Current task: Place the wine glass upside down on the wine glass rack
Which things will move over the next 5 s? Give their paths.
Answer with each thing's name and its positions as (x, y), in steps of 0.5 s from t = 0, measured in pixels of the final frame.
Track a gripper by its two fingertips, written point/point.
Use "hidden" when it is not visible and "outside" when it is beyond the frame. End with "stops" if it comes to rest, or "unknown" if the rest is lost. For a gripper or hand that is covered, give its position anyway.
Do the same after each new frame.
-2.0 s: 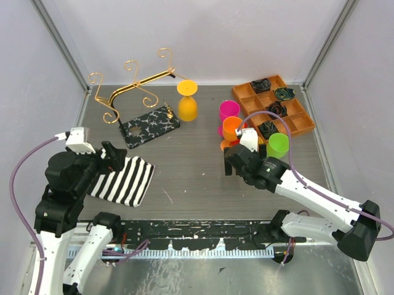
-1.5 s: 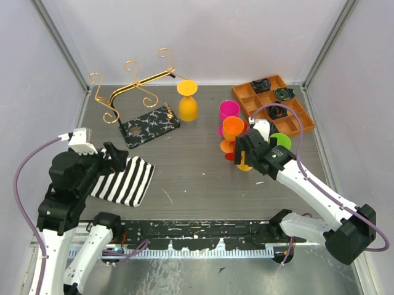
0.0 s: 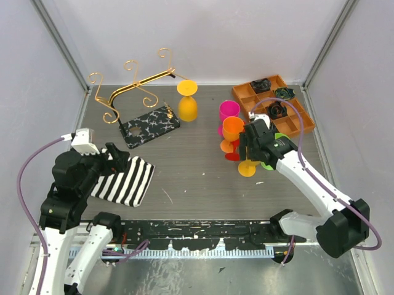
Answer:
yellow plastic wine glass: (252, 154) (225, 163) (202, 166) (193, 164) (193, 164) (193, 164) (193, 164) (193, 164) (191, 163) (188, 161) (190, 159)
robot's right gripper: (245, 155)/(264, 155) (226, 171)/(244, 167) (190, 167)/(209, 159) (182, 167)/(202, 156) (193, 174)/(212, 163) (199, 184)/(216, 174) (192, 181)/(205, 171) (184, 176)/(196, 165) (184, 172)/(192, 164) (186, 168)/(189, 166) (187, 169)/(189, 167)

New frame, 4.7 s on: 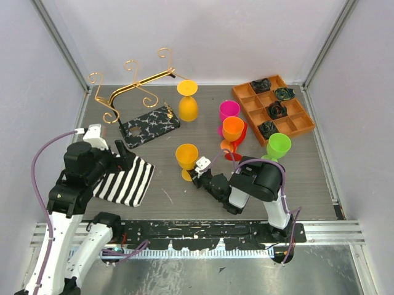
yellow plastic wine glass: (187, 160) (192, 158) (212, 151) (218, 148) (219, 148) (220, 147) (222, 155) (201, 158) (178, 162) (163, 168) (171, 175)
robot's left gripper: (113, 155)/(134, 154) (114, 156)/(135, 154) (129, 148)/(144, 147) (168, 150)/(181, 152) (185, 145)/(195, 145) (194, 149)/(197, 149) (196, 147)/(196, 147) (174, 145)/(174, 145) (149, 147)/(149, 147) (137, 150)/(137, 150) (150, 153)/(150, 153)
robot's right gripper: (187, 168)/(189, 166) (187, 168)/(189, 166) (197, 155)/(199, 152) (202, 153)/(205, 150) (202, 153)/(204, 151) (202, 151)/(204, 148) (202, 153)/(206, 148) (199, 166)/(210, 152) (205, 177)/(217, 169) (205, 185)/(224, 177) (204, 179)/(223, 169)

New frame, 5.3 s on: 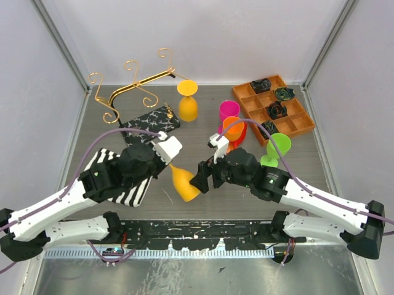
yellow plastic wine glass: (183, 181) (193, 188) (192, 189) (191, 190) (190, 190) (188, 188) (191, 186) (191, 177) (188, 170) (196, 171) (198, 169)
robot's left gripper: (167, 155)/(167, 155) (178, 160)/(178, 160) (178, 162)/(178, 162) (178, 161)/(178, 161) (172, 154)/(178, 161) (166, 145)/(180, 161) (157, 138)/(175, 153) (159, 135)/(178, 144) (164, 138)/(182, 146) (165, 136)/(183, 144) (164, 133)/(182, 141)
robot's right gripper: (191, 181)/(205, 170) (180, 180)/(189, 172) (177, 178)/(183, 175) (178, 176)/(181, 174) (177, 174)/(179, 173) (183, 172)/(185, 170) (186, 171)/(188, 170) (186, 165)/(188, 163) (181, 161)/(183, 158) (184, 159)/(186, 156) (186, 156)/(188, 154)

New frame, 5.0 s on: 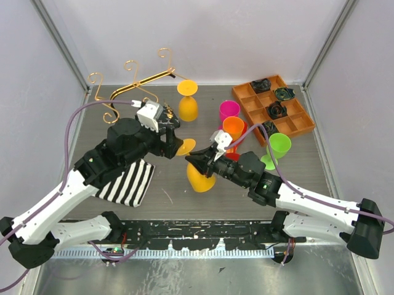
yellow plastic wine glass: (198, 168) (195, 166) (186, 156) (172, 144) (151, 130) (146, 123) (148, 119) (146, 117) (150, 112) (154, 112) (156, 115)
robot's left gripper: (163, 132)/(182, 140) (154, 123)/(174, 130) (114, 99)/(136, 99) (96, 111)/(116, 105) (94, 115)/(114, 108) (92, 115)/(109, 106) (93, 114)/(110, 106) (95, 114)/(111, 107) stops
robot's right gripper: (186, 156)/(188, 153) (186, 155)/(188, 152) (184, 145)/(186, 143) (165, 131)/(167, 129) (144, 120)/(146, 117) (140, 114)/(142, 112) (142, 109)/(144, 108) (141, 106)/(144, 104) (147, 99)/(150, 98) (153, 102)/(156, 101) (150, 106)/(152, 105)

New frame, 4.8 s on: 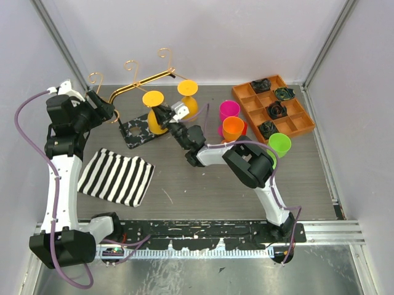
robot's left gripper: (97, 113)/(112, 105) (97, 113)/(112, 105) (97, 113)/(112, 105) (97, 112)/(112, 105) (95, 113)/(112, 105) (99, 112)/(119, 105) (94, 128)/(120, 127) (106, 153)/(128, 152) (107, 157)/(129, 156) stops
robot's right gripper: (152, 105)/(154, 104) (150, 106)/(152, 104) (146, 112)/(149, 110) (143, 115)/(148, 109) (149, 124)/(159, 114) (164, 139)/(178, 127) (182, 157)/(200, 146) (210, 165)/(230, 163) (232, 154)/(251, 157) (231, 149)/(248, 153) (233, 150)/(247, 154)

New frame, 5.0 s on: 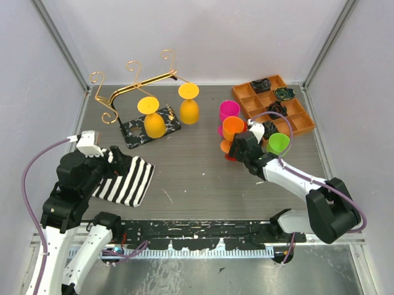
red plastic wine glass: (237, 138) (239, 142) (240, 148) (241, 156) (239, 161) (235, 160) (235, 159) (238, 160) (242, 162) (242, 162) (243, 156)
robot's right gripper: (233, 150)/(247, 154) (236, 154)/(246, 157) (239, 162)/(249, 165) (240, 171)/(247, 174) (240, 174)/(250, 178) (234, 170)/(244, 173) (229, 167)/(239, 170) (233, 167)/(243, 170) (234, 174)/(240, 176) (237, 175)/(239, 176) (236, 170)/(238, 171)

